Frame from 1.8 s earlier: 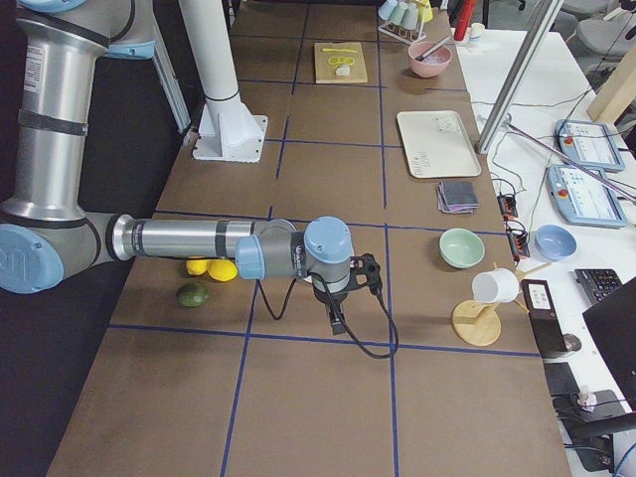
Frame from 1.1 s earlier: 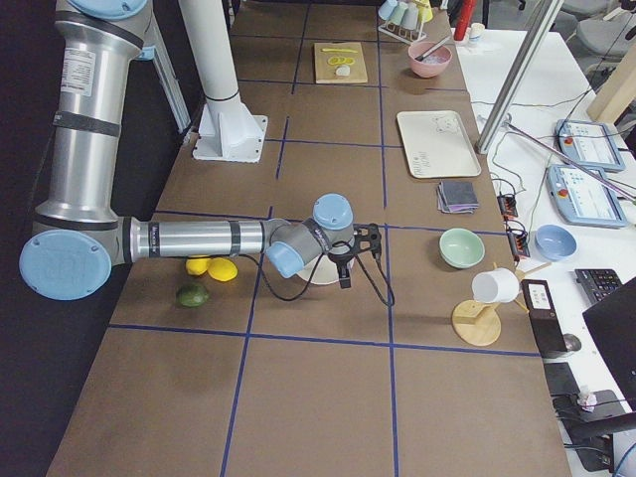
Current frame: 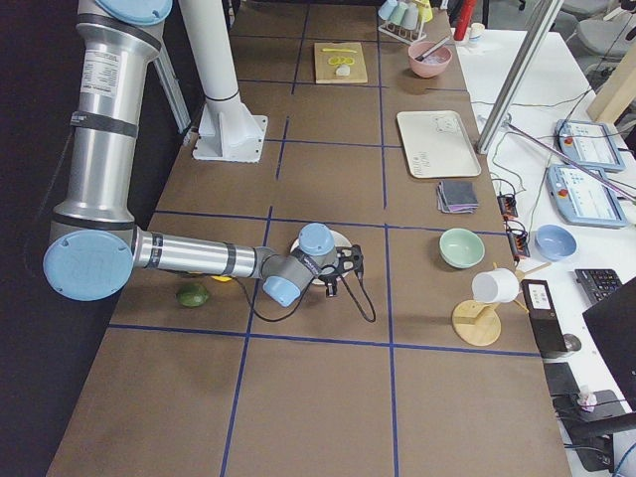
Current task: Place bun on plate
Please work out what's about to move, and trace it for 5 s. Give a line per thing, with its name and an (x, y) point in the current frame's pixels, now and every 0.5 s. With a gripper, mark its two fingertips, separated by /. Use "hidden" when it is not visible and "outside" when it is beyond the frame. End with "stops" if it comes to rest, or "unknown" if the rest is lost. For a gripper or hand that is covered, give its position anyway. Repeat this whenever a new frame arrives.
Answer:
round cream plate: (322, 257) (323, 250) (334, 221) (353, 175) (356, 143) (353, 136) (348, 136) stops
robot's left gripper: outside/(339, 3) outside/(339, 3) outside/(339, 3) outside/(339, 3) outside/(340, 3) outside/(340, 3) outside/(340, 3) outside/(343, 1) (347, 8)/(343, 14) (356, 19)/(352, 26) (359, 38)/(355, 46)
robot's right gripper: (333, 275)/(335, 293) (331, 275)/(331, 278) (340, 246)/(340, 248) (360, 197)/(361, 199) (360, 158)/(360, 160) (347, 153)/(347, 154) (343, 152)/(343, 156) (345, 142)/(343, 161) (363, 158)/(364, 177) (374, 205)/(380, 226) (350, 268)/(353, 297)

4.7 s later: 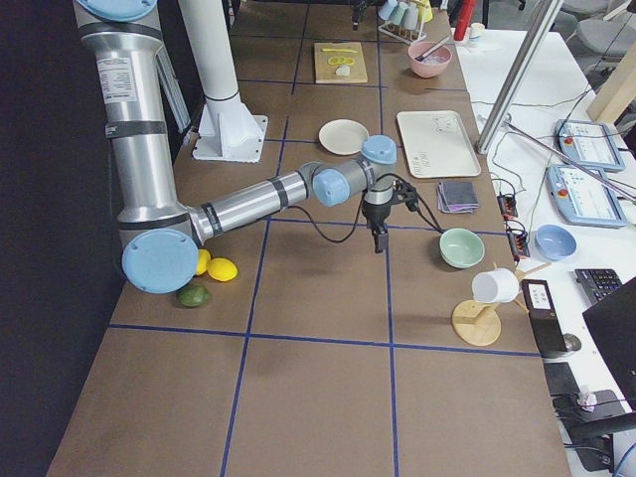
small white bun: (343, 71) (343, 71) (343, 71) (343, 71) (343, 71) (343, 71) (343, 71) (343, 70) (345, 70) (343, 86) (341, 107)
robot's left gripper: (359, 24)/(354, 32) (358, 45)/(353, 54) (354, 53)/(349, 63) (350, 62)/(346, 72) (347, 66)/(343, 76) (345, 67)/(342, 76) (344, 69)/(342, 76) (342, 73)/(341, 75) (343, 71)/(342, 73) (344, 85)/(344, 88) (342, 119)/(342, 122)
robot's right gripper: (371, 228)/(378, 250) (337, 283)/(337, 314) (325, 295)/(323, 328) stops

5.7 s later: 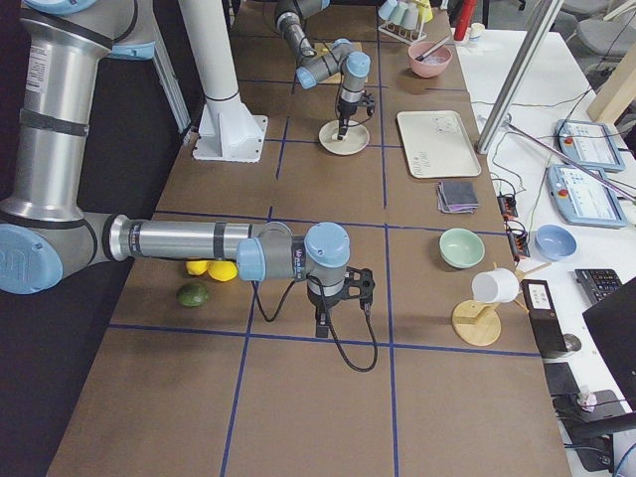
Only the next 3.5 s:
robot's left gripper: (340, 135)/(340, 140) (340, 128)/(339, 142) (340, 105)/(339, 117) (350, 63)/(345, 74) (354, 17)/(349, 26) outside/(344, 3) stops

